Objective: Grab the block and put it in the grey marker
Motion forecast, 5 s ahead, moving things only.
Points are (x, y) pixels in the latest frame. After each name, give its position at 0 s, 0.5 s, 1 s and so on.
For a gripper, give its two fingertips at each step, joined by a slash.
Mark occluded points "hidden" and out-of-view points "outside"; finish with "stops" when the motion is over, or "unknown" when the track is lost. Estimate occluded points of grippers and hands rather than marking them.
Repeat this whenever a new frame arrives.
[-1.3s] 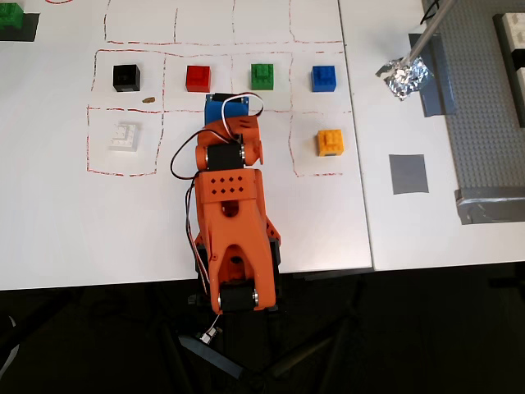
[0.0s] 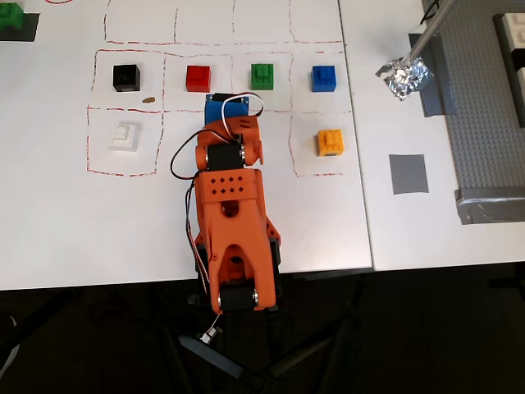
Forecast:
gripper: (223, 101)/(223, 101) (223, 101)/(223, 101) (227, 113)/(227, 113) (258, 105)/(258, 105) (296, 77)/(300, 83) (307, 74)/(320, 105) (312, 70)/(323, 105) (313, 73)/(322, 105) (328, 77)/(332, 96) (290, 71)/(304, 87) (305, 105)/(328, 109)

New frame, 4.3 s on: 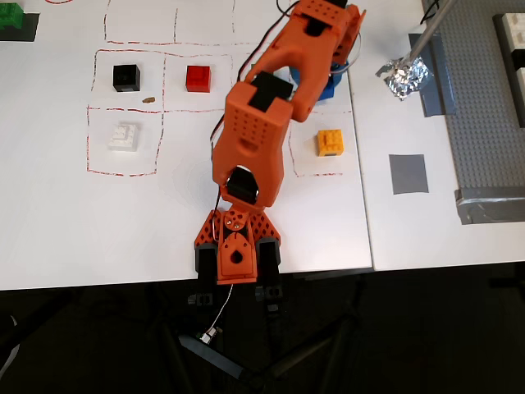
blue block: (322, 86) hidden hidden (408, 167) (416, 175) hidden hidden hidden (416, 175) stops
gripper: (312, 83)/(319, 101) (284, 83)/(305, 90) (342, 136)/(366, 139) (399, 174)/(422, 176) (405, 185)/(428, 187) (402, 186)/(426, 191) (380, 179)/(432, 192) (319, 141)/(357, 148) (266, 91)/(266, 91) (229, 83)/(229, 83) (227, 91)/(227, 91)

